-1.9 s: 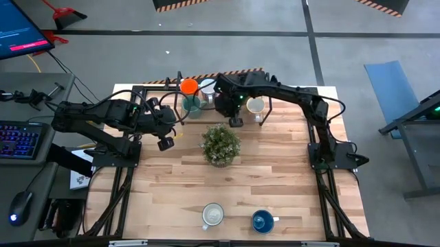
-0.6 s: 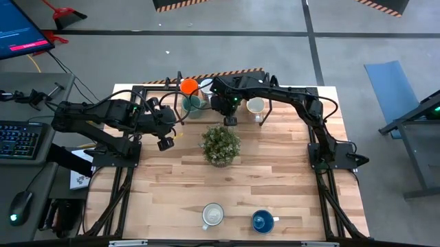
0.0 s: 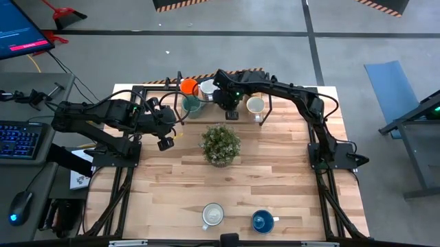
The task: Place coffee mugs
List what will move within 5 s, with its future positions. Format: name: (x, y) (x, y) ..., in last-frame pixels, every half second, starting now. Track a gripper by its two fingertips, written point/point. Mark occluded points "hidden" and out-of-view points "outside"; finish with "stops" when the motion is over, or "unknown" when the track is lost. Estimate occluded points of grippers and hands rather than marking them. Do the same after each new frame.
robot's right gripper: (226, 107)/(226, 107) (228, 103)/(228, 103) (233, 103)/(233, 102) (235, 106)/(235, 105) (244, 118)/(244, 117) (245, 132)/(245, 132) (248, 142)/(249, 141) (260, 170)/(261, 169) (266, 190)/(267, 186) (267, 206)/(270, 199) (269, 214)/(271, 206)

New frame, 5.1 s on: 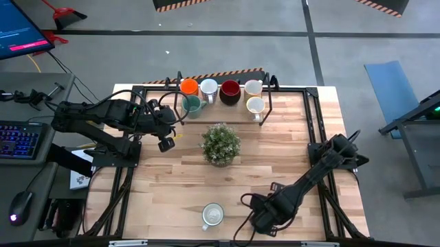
blue mug with white handle: hidden hidden hidden (263, 221) hidden hidden hidden (235, 115) stops
robot's right gripper: (270, 215)/(272, 207) (267, 216)/(269, 208) (263, 213)/(265, 206) (260, 212)/(261, 210) (258, 200)/(258, 200) (263, 153)/(263, 153) (247, 115)/(247, 115) (244, 108)/(244, 108) (242, 111)/(242, 111) stops

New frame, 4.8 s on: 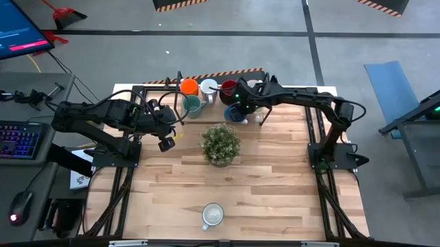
robot's right gripper: (241, 110)/(241, 110) (241, 110)/(241, 110) (239, 108)/(239, 108) (240, 108)/(240, 108) (241, 109)/(241, 109) (240, 109)/(240, 109) (240, 107)/(240, 107) (238, 107)/(239, 107) (236, 107)/(239, 106) (236, 106)/(239, 105) (235, 99)/(237, 98)

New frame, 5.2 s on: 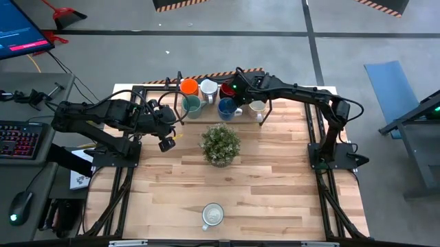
robot's right gripper: (235, 100)/(238, 98) (243, 102)/(246, 100) (253, 101)/(256, 99) (256, 103)/(259, 102) (254, 105)/(257, 104) (252, 108)/(255, 106) (251, 109)/(254, 107) (251, 106)/(253, 105) (231, 105)/(233, 103) (223, 107)/(225, 106) (227, 110)/(229, 108)

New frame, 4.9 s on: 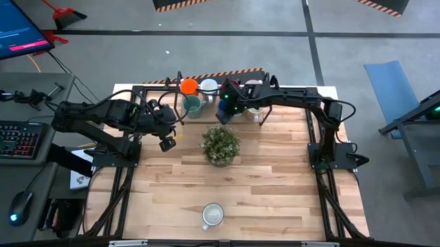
robot's right gripper: (225, 111)/(227, 109) (231, 110)/(233, 108) (231, 110)/(233, 108) (234, 110)/(236, 108) (234, 110)/(236, 108) (234, 110)/(237, 108) (234, 109)/(236, 106) (233, 100)/(235, 98) (234, 104)/(237, 101) stops

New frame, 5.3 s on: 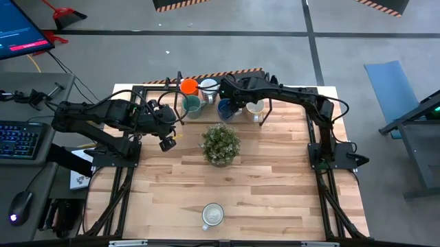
robot's right gripper: (233, 106)/(237, 103) (234, 107)/(236, 105) (235, 106)/(236, 106) (238, 104)/(239, 104) (238, 103)/(239, 103) (238, 104)/(238, 104) (238, 104)/(238, 104) (238, 104)/(238, 104) (238, 104)/(238, 103) (235, 104)/(238, 101) (236, 97)/(239, 94)

